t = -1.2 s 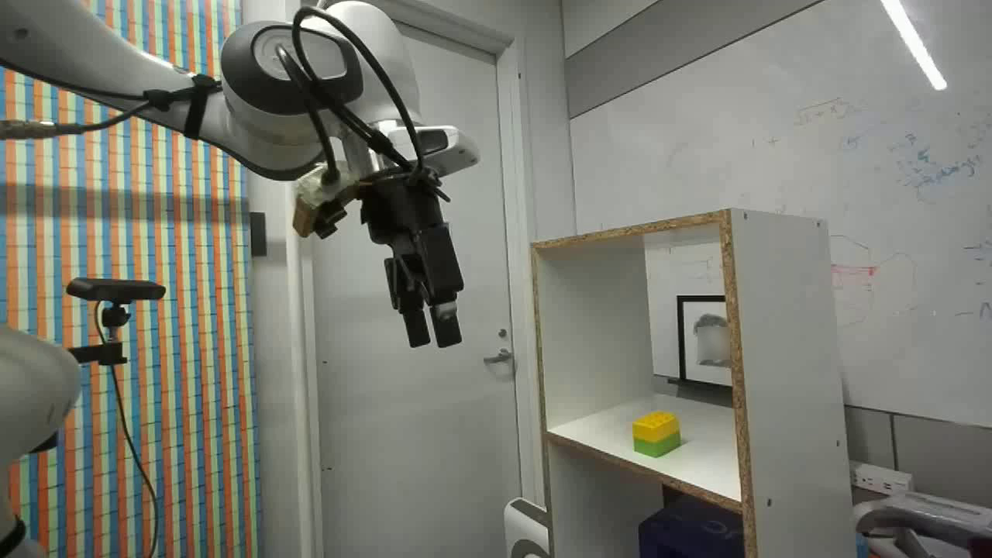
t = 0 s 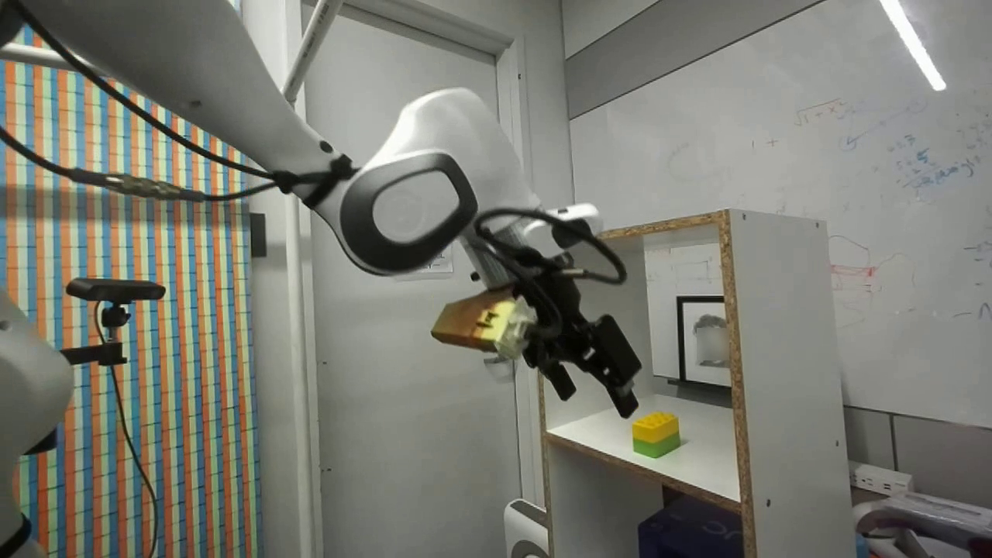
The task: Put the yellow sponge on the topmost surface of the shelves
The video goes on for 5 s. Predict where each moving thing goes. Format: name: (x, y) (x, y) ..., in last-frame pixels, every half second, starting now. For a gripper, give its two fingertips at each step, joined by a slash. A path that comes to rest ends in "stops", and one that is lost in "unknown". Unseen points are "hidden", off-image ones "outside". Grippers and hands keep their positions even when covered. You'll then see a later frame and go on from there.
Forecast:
yellow and green block: (656, 434) (656, 434) (659, 435) (655, 450) (633, 460) (546, 381) (563, 207) (632, 154) (679, 150) (704, 165) (665, 219)
gripper: (629, 409)/(571, 396) (651, 452)/(600, 430) (672, 440)/(636, 424) (681, 456)/(660, 446) (640, 486)/(619, 473) (537, 400)/(525, 390) (553, 191)/(543, 191) (649, 161)/(636, 162) (731, 110)/(713, 115) (704, 192)/(689, 191) (664, 227)/(652, 225)

